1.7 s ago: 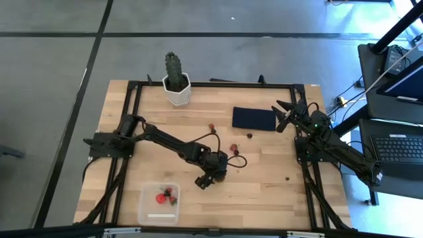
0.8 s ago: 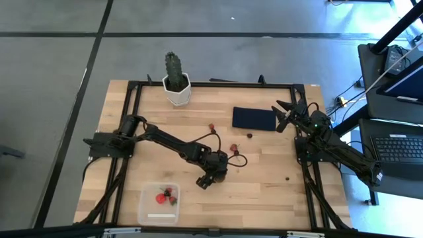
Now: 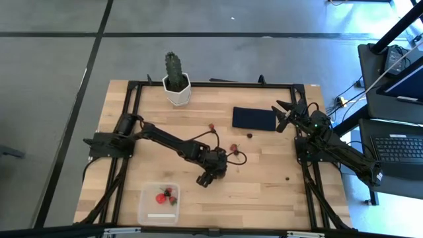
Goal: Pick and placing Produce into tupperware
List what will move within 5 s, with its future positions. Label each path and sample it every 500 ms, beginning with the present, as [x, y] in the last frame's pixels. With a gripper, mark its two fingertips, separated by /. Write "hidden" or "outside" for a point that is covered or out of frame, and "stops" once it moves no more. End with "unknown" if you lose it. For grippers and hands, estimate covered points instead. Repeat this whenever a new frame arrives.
brown kiwi: [220, 174] hidden hidden hidden hidden hidden [160, 206] [160, 206] hidden [157, 210] [163, 206]
large red strawberry: [161, 198] hidden hidden hidden [161, 198] [161, 198] hidden hidden hidden [153, 194] [153, 194]
robot's left gripper: [222, 167]/[217, 177] [205, 159]/[201, 170] [176, 173]/[177, 185] [153, 195]/[159, 205] [159, 206]/[164, 216] [157, 205]/[163, 214] [157, 205]/[162, 214] [159, 203]/[165, 213] [165, 197]/[168, 210] [187, 150]/[190, 164] [209, 114]/[210, 129]

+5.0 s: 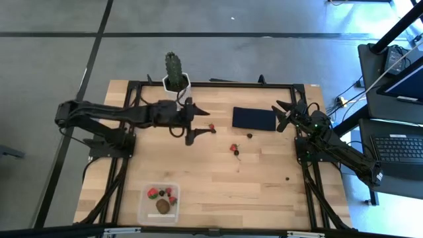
robot's left gripper: [209, 114]/[210, 129] [215, 116]/[216, 128] [220, 121]/[222, 132] [220, 127]/[221, 138] [215, 127]/[218, 138] [215, 127]/[218, 138] [216, 127]/[218, 138] [215, 128]/[218, 138] [213, 130]/[216, 139] stops

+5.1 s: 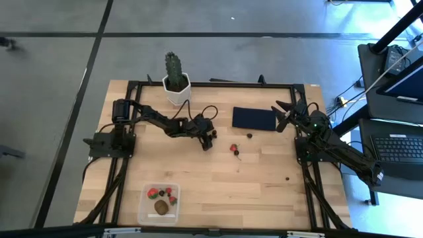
dark blackberry: [214, 132] [214, 132] [215, 133] hidden hidden hidden hidden [174, 195] stops
robot's left gripper: [213, 131]/[216, 138] [215, 131]/[216, 135] [216, 132]/[217, 136] [209, 134]/[209, 139] [179, 176]/[177, 181] [165, 193]/[165, 198] [168, 191]/[168, 197] [174, 183]/[174, 188] [193, 149]/[194, 155] [196, 124]/[199, 138] [201, 125]/[202, 139]

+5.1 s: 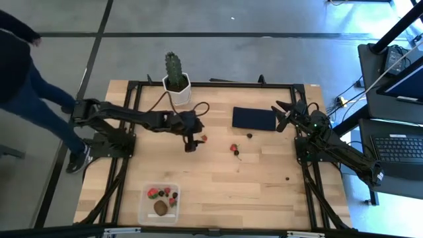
small red strawberry: [204, 138] [204, 138] [204, 138] [204, 138] [204, 138] [204, 139] [203, 141] [199, 148] [196, 152] hidden [144, 207]
robot's left gripper: [204, 127]/[205, 141] [208, 131]/[207, 143] [207, 133]/[206, 144] [206, 133]/[205, 144] [206, 135]/[205, 143] [206, 136]/[205, 143] [206, 138]/[205, 142] [206, 140]/[205, 144] [193, 164]/[191, 166] [177, 185]/[177, 186] [177, 184]/[177, 184]

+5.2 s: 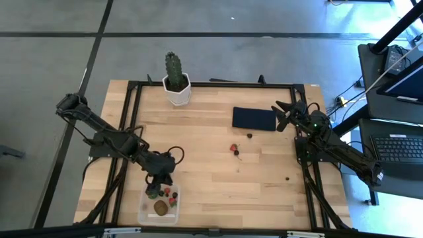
brown kiwi: [161, 208] [161, 208] [161, 208] [161, 208] [161, 208] [164, 208] [168, 208] [176, 206] stops
dark blackberry: [174, 195] [174, 195] [174, 195] [174, 195] [175, 195] [178, 195] [182, 194] [190, 194] stops
clear plastic tupperware: [159, 204] [159, 204] [159, 204] [159, 204] [160, 204] [162, 204] [166, 203] [174, 202] stops
large red strawberry: [153, 194] [153, 194] [153, 194] [153, 194] [154, 194] [155, 194] [158, 193] [166, 192] stops
leafy red strawberry: [172, 202] [172, 202] [172, 202] [172, 202] [173, 202] [176, 201] [180, 201] [188, 200] stops
dark cherry: [161, 193] [161, 193] [161, 193] [161, 193] [162, 193] [164, 193] [167, 193] [175, 192] stops
small red berry: [167, 190] [167, 190] [167, 190] [167, 190] [168, 190] [170, 190] [173, 190] [181, 189] stops
robot's left gripper: [173, 183]/[172, 185] [160, 180]/[160, 186] [133, 175]/[135, 183] [128, 185]/[129, 194] [138, 197]/[138, 205] [140, 194]/[141, 203] [149, 192]/[149, 202] [157, 190]/[157, 200] [147, 193]/[150, 203] [138, 205]/[146, 210] [140, 207]/[149, 210]

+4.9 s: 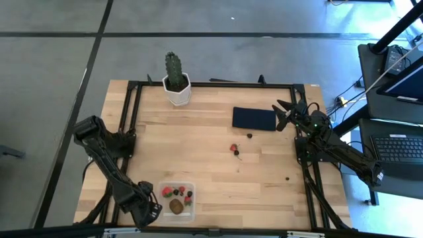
dark blackberry: [190, 194] [188, 190] [180, 190] [180, 190] [181, 192] stops
leafy red strawberry: [188, 200] [186, 198] [175, 198] stops
robot's left gripper: [139, 207]/[148, 211] [140, 206]/[149, 209] [141, 207]/[150, 211] [141, 207]/[150, 210] [142, 207]/[148, 210] [143, 208]/[147, 209] [143, 208]/[146, 209] [143, 207]/[148, 209] [143, 208]/[147, 210] [149, 201]/[153, 203] [161, 193]/[164, 196]

